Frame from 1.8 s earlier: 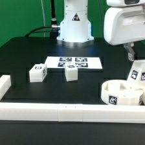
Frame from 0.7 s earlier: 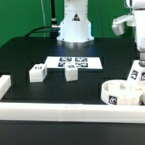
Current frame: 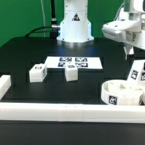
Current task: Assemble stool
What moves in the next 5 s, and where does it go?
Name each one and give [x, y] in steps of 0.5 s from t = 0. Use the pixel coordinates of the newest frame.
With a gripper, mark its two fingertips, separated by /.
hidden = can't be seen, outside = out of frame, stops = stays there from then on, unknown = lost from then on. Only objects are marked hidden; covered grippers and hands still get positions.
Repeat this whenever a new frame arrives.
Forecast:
round white stool seat: [122, 93] [122, 93] [122, 93] [120, 93] [119, 93] [119, 93] [121, 92] stops
white tagged stool leg: [138, 75] [138, 75] [138, 75] [138, 75] [137, 75] [137, 75] [138, 76] [138, 76] [136, 76] [135, 76] [134, 76]
gripper: outside/[132, 62] [144, 69]/[133, 64] [142, 69]/[134, 65] [138, 69]/[135, 64] [134, 69]/[136, 65] [132, 69]/[139, 65] [132, 69]/[143, 66] [130, 68]/[144, 67] [130, 67]/[144, 68] [132, 67]/outside [134, 66]/outside

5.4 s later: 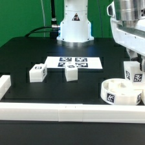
gripper: [137, 66]/[144, 70] [138, 65]/[143, 70] [138, 63]/outside [138, 58]/outside [135, 57]/outside [133, 58]/outside [132, 60]/outside [133, 63]/outside [134, 64]/outside [136, 67]/[143, 57] [133, 73]/[140, 62]

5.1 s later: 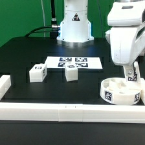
round white stool seat: [121, 91] [120, 91] [120, 91] [120, 89] [120, 90] [121, 90] [121, 91] [121, 91] [121, 92] [120, 90] [119, 85]
white tagged stool leg: [132, 75] [130, 75] [130, 75] [132, 74] [133, 74] [134, 74] [135, 74] [137, 75] [138, 76] stops
gripper: [132, 74]/[139, 63] [132, 72]/[136, 65] [131, 71]/[138, 66] [129, 71]/[140, 67] [127, 70]/[142, 68] [128, 69]/[143, 69] [129, 68]/[144, 69] [132, 68]/[143, 70] [135, 67]/[143, 71] [138, 67]/[141, 72] [143, 68]/[140, 72]

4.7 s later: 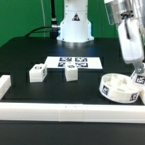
round white stool seat: [120, 88] [119, 84] [118, 87] [118, 89] stops
white tagged stool leg: [139, 77] [139, 77] [135, 77] [133, 77] stops
gripper: [140, 67]/[141, 72] [144, 67]/[140, 72] [142, 60]/[141, 68] [129, 50]/[130, 55] [118, 52]/[128, 56] [112, 53]/[125, 56] [84, 56]/[103, 56] [82, 56]/[103, 56] [72, 54]/[96, 54] [69, 55]/[94, 54] [64, 56]/[87, 54]

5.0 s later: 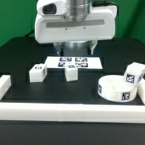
white tagged stool leg: [71, 71] [71, 71] [71, 71] [71, 71] [71, 71] [71, 71] [71, 71] [71, 71] [73, 70] [81, 56] [86, 46]
gripper: [64, 56]/[87, 54] [63, 58]/[86, 56] [64, 59]/[87, 56] [62, 63]/[84, 60] [59, 67]/[81, 64] [60, 70]/[82, 68] [60, 76]/[82, 73] [65, 76]/[77, 75] [67, 76]/[78, 75] [79, 57]/[90, 55] [80, 52]/[92, 49]

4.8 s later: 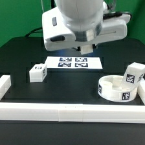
white tagged stool leg: [86, 46] [87, 46] [87, 48] [86, 50] [85, 54] [96, 58] [96, 58] [98, 58] [103, 59] [107, 60] [107, 65]
gripper: [80, 49]/[92, 47] [81, 51]/[93, 49] [81, 46]/[94, 44] [80, 45]/[93, 44] [78, 44]/[92, 44] [86, 47]/[100, 46] [88, 47]/[102, 46] [89, 47]/[103, 45] [95, 48]/[109, 47] [99, 49]/[113, 47] [100, 55]/[114, 54]

